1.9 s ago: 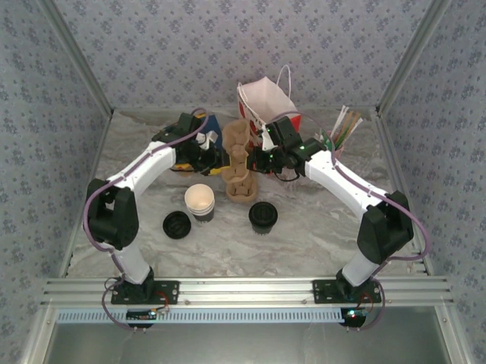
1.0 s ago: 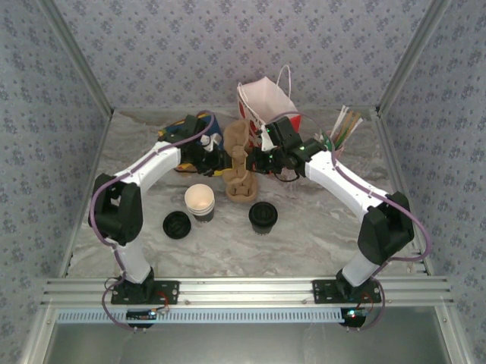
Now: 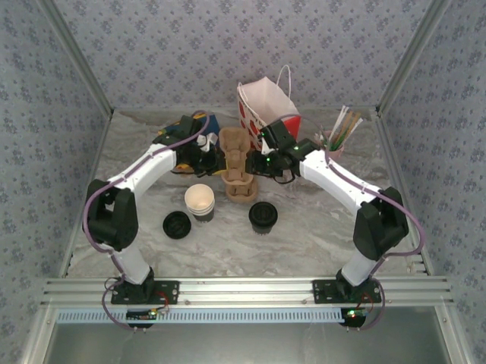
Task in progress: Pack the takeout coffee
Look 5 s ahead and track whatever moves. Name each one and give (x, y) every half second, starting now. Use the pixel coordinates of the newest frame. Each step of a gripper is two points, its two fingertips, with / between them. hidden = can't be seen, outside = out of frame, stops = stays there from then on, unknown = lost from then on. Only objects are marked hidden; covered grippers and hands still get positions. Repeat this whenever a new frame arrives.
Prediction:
brown pulp cup carrier: (236, 155) (237, 155) (237, 155) (236, 157) (235, 157) (248, 146) (282, 137) (306, 140) (310, 140) (311, 132) (306, 120)
red floral paper bag: (267, 122) (268, 122) (267, 121) (267, 121) (267, 121) (267, 121) (267, 121) (268, 122) (269, 123) (285, 134) (291, 148)
robot's left gripper: (226, 170)/(226, 170) (226, 169)/(227, 169) (227, 170)/(228, 170) (226, 172)/(227, 171) (214, 173)/(228, 165) (200, 149)/(214, 140) (227, 123)/(242, 116) (246, 118)/(259, 113) (251, 119)/(261, 114) (268, 127)/(271, 126) (271, 141)/(275, 140)
robot's right gripper: (248, 169)/(255, 171) (246, 170)/(254, 172) (245, 169)/(251, 171) (245, 173)/(249, 173) (245, 173)/(245, 173) (255, 163)/(257, 163) (297, 157)/(298, 157) (318, 160)/(320, 161) (319, 160)/(321, 161) (318, 157)/(320, 157) (315, 139)/(317, 139)

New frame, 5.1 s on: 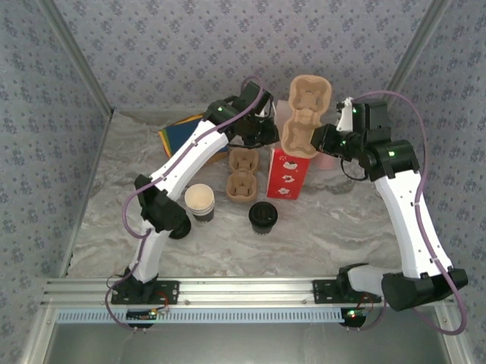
brown pulp cup carrier: (305, 117) (304, 120) (304, 120) (303, 121) (298, 126) (297, 130) (297, 134) (296, 137) (296, 142) (295, 145) (294, 146)
robot's left gripper: (271, 141)/(275, 140) (272, 148)/(276, 146) (276, 147)/(280, 145) (272, 147)/(282, 142) (268, 140)/(281, 133) (262, 116)/(266, 114) (266, 118)/(267, 118) (262, 118)/(262, 118) (266, 118)/(266, 118) (270, 125)/(270, 125) (272, 124)/(272, 124)
robot's right gripper: (313, 138)/(316, 139) (314, 141)/(317, 142) (315, 137)/(318, 138) (312, 135)/(315, 136) (308, 141)/(311, 142) (309, 145)/(313, 145) (308, 148)/(312, 148) (310, 151)/(313, 151) (305, 154)/(309, 153) (301, 160)/(304, 160) (300, 162)/(304, 162)

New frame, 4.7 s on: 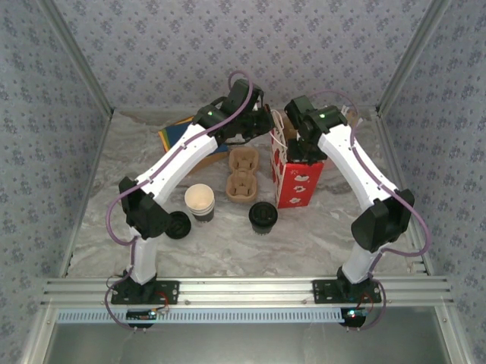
brown pulp cup carrier: (295, 146) (294, 146) (294, 146) (293, 146) (294, 148) (294, 149) (296, 154) (298, 160) (300, 166) stops
red floral paper bag: (296, 158) (296, 158) (296, 158) (297, 157) (298, 157) (298, 158) (299, 159) (302, 161) (304, 163) stops
robot's left gripper: (271, 125)/(271, 125) (272, 124)/(272, 124) (268, 127)/(268, 127) (258, 128)/(258, 128) (258, 127)/(258, 127) (260, 127)/(260, 127) (270, 119)/(270, 119) (269, 123)/(270, 122) stops
robot's right gripper: (301, 161)/(305, 160) (299, 163)/(302, 163) (296, 162)/(299, 162) (296, 162)/(300, 162) (295, 162)/(299, 163) (295, 164)/(299, 165) (299, 166)/(303, 168) (295, 162)/(311, 168) (290, 157)/(317, 165) stops

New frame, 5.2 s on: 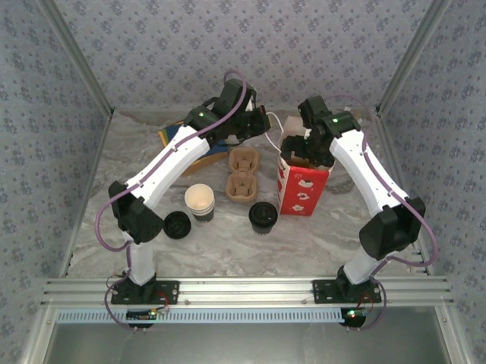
robot's left gripper: (267, 125)/(267, 125) (262, 129)/(262, 129) (260, 129)/(260, 129) (262, 129)/(262, 129) (262, 129)/(263, 129) (262, 129)/(263, 129) (261, 131)/(261, 131) (251, 137)/(265, 132) (199, 140)/(226, 128) (165, 183)/(191, 170) (164, 205)/(189, 191)
robot's right gripper: (287, 157)/(316, 162) (287, 158)/(316, 161) (296, 157)/(326, 161) (290, 152)/(320, 154) (297, 133)/(329, 137) (307, 126)/(338, 133) (310, 139)/(341, 146) (303, 144)/(333, 149) (277, 169)/(309, 167) (247, 200)/(278, 190) (247, 213)/(271, 207)

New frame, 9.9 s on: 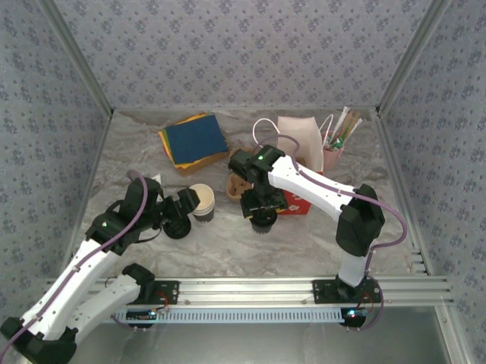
black lidded coffee cup: (263, 217) (263, 217) (263, 217) (263, 217) (263, 217) (263, 217) (263, 217) (263, 217) (261, 214) (259, 209) (257, 196)
robot's right gripper: (252, 216)/(276, 211) (252, 217)/(275, 212) (253, 217)/(275, 212) (252, 216)/(275, 212) (253, 216)/(275, 212) (253, 216)/(275, 212) (254, 216)/(274, 212) (254, 216)/(273, 212) (252, 214)/(272, 209) (250, 208)/(270, 203) (248, 198)/(270, 192)

